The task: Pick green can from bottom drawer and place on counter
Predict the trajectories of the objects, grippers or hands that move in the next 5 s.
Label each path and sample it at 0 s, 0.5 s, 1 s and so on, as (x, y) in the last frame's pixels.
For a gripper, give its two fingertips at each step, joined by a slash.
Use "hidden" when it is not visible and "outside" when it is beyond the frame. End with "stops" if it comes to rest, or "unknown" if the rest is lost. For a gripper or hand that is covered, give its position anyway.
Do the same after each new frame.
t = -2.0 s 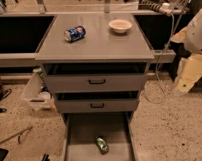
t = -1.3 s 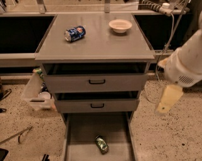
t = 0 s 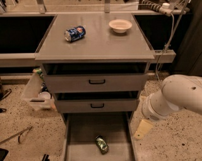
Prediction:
robot gripper with yellow fingers: (135, 139)/(142, 98) (127, 140)/(135, 107) (119, 142)/(128, 116) (114, 143)/(123, 123) (113, 143)/(123, 123) (111, 146)/(121, 128) (106, 150)/(116, 133) (102, 155)/(111, 138) (101, 157)/(110, 140) (99, 158)/(108, 142) (94, 160)/(104, 144)

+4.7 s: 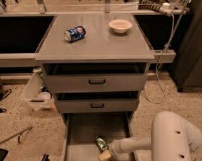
green can: (102, 144) (102, 144) (101, 144) (100, 144) (98, 145) (96, 145) stops
robot gripper with yellow fingers: (99, 159)/(108, 142) (93, 159)/(103, 143) (92, 158)/(102, 142) (92, 157)/(102, 142) (92, 158)/(102, 142) (92, 158)/(102, 142) (92, 158)/(102, 142) (89, 159)/(99, 142) (87, 160)/(98, 142) (86, 158)/(97, 141) (85, 155)/(97, 140)

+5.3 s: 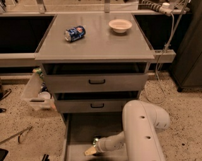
green can: (96, 145) (94, 145) (93, 145) (93, 145) (91, 144) (91, 145) (92, 144) (92, 143) (91, 137) (91, 130) (93, 126)
robot gripper with yellow fingers: (85, 154)/(96, 140) (81, 155)/(92, 140) (82, 153)/(92, 141) (85, 151)/(92, 142) (87, 149)/(92, 143) (88, 150)/(93, 144) (89, 149)/(95, 142) (88, 148)/(95, 142) (87, 142)/(94, 135) (87, 135)/(94, 127) (89, 131)/(96, 123)

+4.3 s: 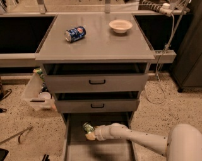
green can: (90, 131) (92, 127) (94, 123) (97, 118) (98, 117) (97, 117) (97, 104) (98, 85) (98, 78) (93, 61) (95, 47)
robot gripper with yellow fingers: (86, 136)/(94, 129) (88, 133)/(96, 124) (90, 129)/(98, 120) (93, 124)/(100, 115) (94, 123)/(101, 113) (93, 123)/(101, 113) (93, 110)/(101, 100) (95, 92)/(103, 80) (96, 85)/(104, 73) (91, 69)/(99, 55) (92, 54)/(101, 41)

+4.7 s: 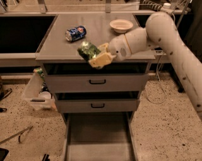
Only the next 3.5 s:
green can: (91, 55) (96, 43) (102, 30) (105, 25) (106, 32) (106, 38) (105, 39) (104, 40)
robot gripper with yellow fingers: (89, 63)/(97, 49) (94, 50)/(102, 37) (98, 37)/(107, 26) (101, 31)/(110, 21) (101, 37)/(110, 29) (101, 42)/(110, 34) (100, 43)/(110, 32) (98, 44)/(110, 30)

